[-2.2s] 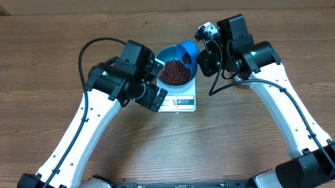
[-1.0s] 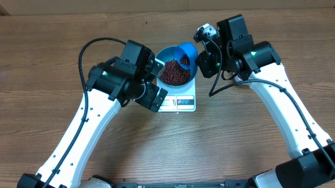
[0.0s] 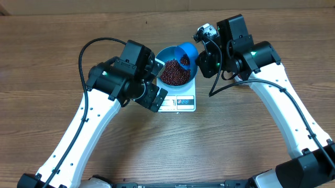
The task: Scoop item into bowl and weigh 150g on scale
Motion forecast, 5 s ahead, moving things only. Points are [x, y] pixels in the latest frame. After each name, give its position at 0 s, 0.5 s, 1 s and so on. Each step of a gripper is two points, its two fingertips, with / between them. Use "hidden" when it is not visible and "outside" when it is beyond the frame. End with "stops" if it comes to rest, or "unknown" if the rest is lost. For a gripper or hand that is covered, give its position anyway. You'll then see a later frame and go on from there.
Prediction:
blue measuring scoop: [189, 56] [188, 58] [187, 60] [188, 59] [189, 56] [188, 57] [187, 58] [188, 58] [189, 57] [196, 55] [216, 56]
robot's right gripper: [198, 62]/[198, 62] [198, 62]/[198, 62] [197, 65]/[197, 65] [197, 64]/[197, 64] [199, 62]/[199, 62] [197, 64]/[197, 64] [197, 64]/[197, 64] [197, 64]/[197, 64] [198, 63]/[198, 63] [197, 63]/[197, 63] [223, 54]/[223, 54]

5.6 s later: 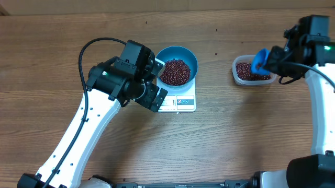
blue measuring scoop: [263, 63] hidden hidden hidden [222, 98] [227, 105] [233, 113] [237, 117] stops
robot's right gripper: [269, 67]/[269, 67] [275, 64]/[275, 64] [276, 68]/[276, 68] [236, 86]/[236, 86] [228, 105]/[228, 105] [230, 109]/[243, 116] [236, 111]/[253, 120] [226, 93]/[242, 96] [206, 93]/[230, 92] stops

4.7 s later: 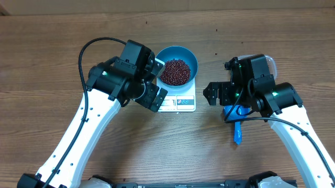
robot's left gripper: [137, 87]/[162, 100] [137, 87]/[162, 100] [137, 87]/[162, 100] [137, 87]/[162, 100] [137, 86]/[162, 100] [137, 86]/[162, 100] [137, 86]/[162, 100] [119, 91]/[149, 105] [114, 120]/[140, 126] [122, 116]/[144, 120] [122, 115]/[145, 121]
robot's right gripper: [206, 93]/[230, 92] [208, 95]/[233, 92] [207, 120]/[229, 107] [213, 117]/[235, 108] stops

